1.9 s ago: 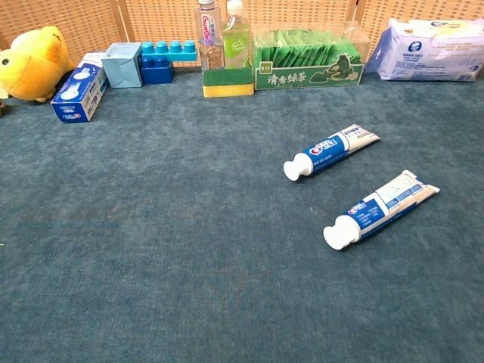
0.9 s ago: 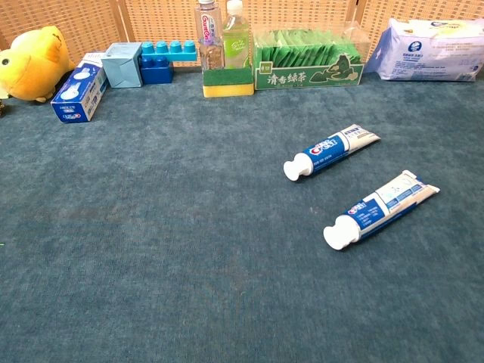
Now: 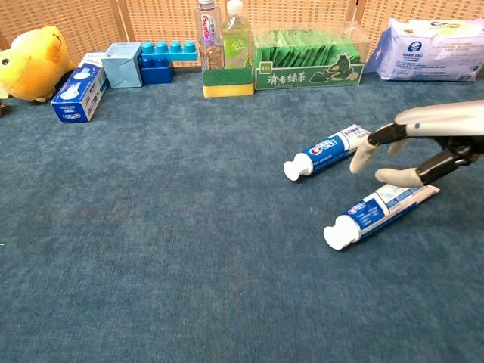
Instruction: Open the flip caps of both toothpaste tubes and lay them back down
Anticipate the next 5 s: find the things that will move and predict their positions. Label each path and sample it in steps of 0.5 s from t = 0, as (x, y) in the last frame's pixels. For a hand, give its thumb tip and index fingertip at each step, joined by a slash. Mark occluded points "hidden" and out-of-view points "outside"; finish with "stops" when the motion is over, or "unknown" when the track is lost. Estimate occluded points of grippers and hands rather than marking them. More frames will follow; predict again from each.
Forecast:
large blue and white toothpaste tube: (380, 210) (380, 210) (411, 216) (423, 219) (423, 219) (423, 219) (423, 219) (419, 212) (422, 207) (428, 197) (419, 181)
right robot hand: (377, 175)/(354, 170) (389, 195)/(370, 191) (434, 201)/(416, 197) (457, 209)/(424, 185) (458, 218)/(418, 182) (455, 225)/(418, 190) (450, 228)/(422, 200) (438, 221)/(419, 196) (438, 213)/(424, 191) (442, 201)/(431, 180) (436, 183)/(422, 161)

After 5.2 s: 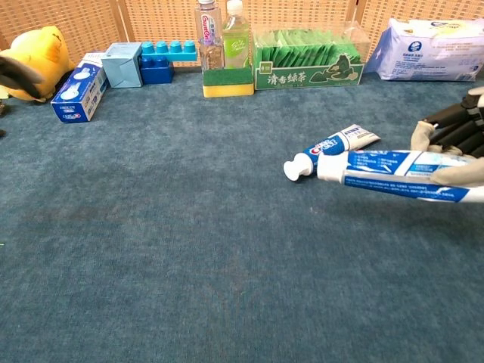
large blue and white toothpaste tube: (414, 175) (396, 156) (378, 146) (370, 152) (362, 156) (354, 154) (358, 149) (358, 143) (361, 134) (363, 127) (375, 121)
left robot hand: (3, 134)/(39, 97) (104, 140)/(144, 108) (183, 143)/(222, 118) (218, 140)/(256, 120) (234, 146)/(269, 127) (248, 153)/(279, 129) (244, 152)/(270, 131) (241, 153)/(264, 134) (236, 151)/(257, 133) (237, 152)/(258, 135) (224, 134)/(251, 129)
right robot hand: (433, 177)/(417, 154) (414, 154)/(398, 132) (395, 143)/(380, 123) (385, 149)/(370, 128) (374, 153)/(360, 132) (362, 149)/(351, 131) (366, 144)/(356, 128) (368, 136)/(358, 123) (373, 125)/(365, 115) (379, 115)/(372, 107) (384, 109)/(378, 101)

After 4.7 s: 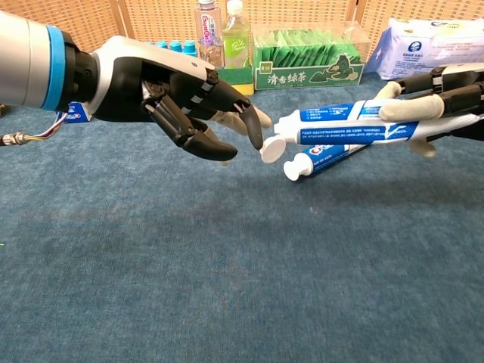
large blue and white toothpaste tube: (372, 124) (377, 119) (385, 159) (390, 192) (396, 224) (401, 243) stops
left robot hand: (235, 153)/(259, 147) (215, 118)/(244, 113) (114, 60)/(150, 51) outside outside outside outside outside outside outside outside
right robot hand: (382, 112)/(376, 104) (386, 107)/(380, 98) (397, 147)/(385, 130) (416, 168)/(385, 134) (441, 166)/(396, 116) (455, 142)/(408, 86) (428, 134)/(388, 88) (385, 135)/(348, 92) (356, 141)/(322, 105) (347, 150)/(317, 121) (344, 157)/(316, 134)

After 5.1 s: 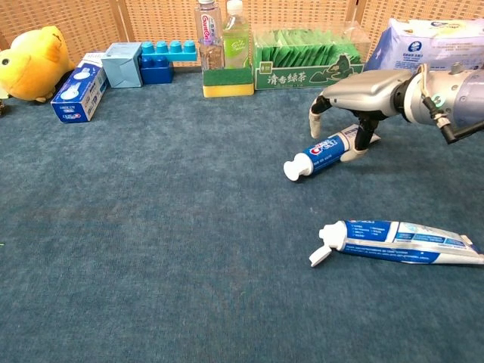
small blue and white toothpaste tube: (331, 151) (330, 154) (362, 138) (389, 134) (406, 145) (410, 149) (390, 146) (374, 147) (361, 152) (350, 159) (343, 157)
left robot hand: outside outside outside outside (118, 99)/(154, 69) (170, 107)/(203, 77) (205, 127)/(237, 96) (227, 141)/(260, 112) (240, 150)/(276, 121) (253, 153)/(289, 125) (259, 160)/(294, 135)
right robot hand: (343, 158)/(315, 136) (330, 162)/(318, 147) (360, 145)/(353, 128) (386, 140)/(381, 120) (400, 152)/(396, 131) (401, 156)/(397, 135) (381, 153)/(378, 130) (367, 155)/(365, 131) (354, 159)/(352, 135) (343, 167)/(340, 142) (337, 164)/(334, 141)

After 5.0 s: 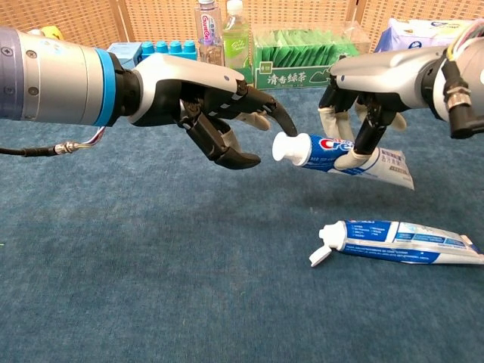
small blue and white toothpaste tube: (343, 157) (343, 157) (347, 153) (344, 147) (362, 129) (413, 96) (424, 103) (371, 146) (349, 163) stops
left robot hand: (259, 160)/(294, 135) (256, 163)/(292, 141) (248, 167)/(283, 150) (240, 160)/(276, 143) (214, 117)/(253, 96) (152, 83)/(195, 59) (72, 77)/(121, 48) (23, 74)/(75, 42) outside outside outside
right robot hand: (337, 164)/(334, 141) (340, 164)/(337, 141) (344, 158)/(344, 138) (344, 151)/(340, 127) (362, 134)/(356, 106) (413, 102)/(411, 72) (437, 89)/(432, 59) (435, 88)/(421, 33) (440, 67)/(421, 15) (453, 33)/(441, 2) outside

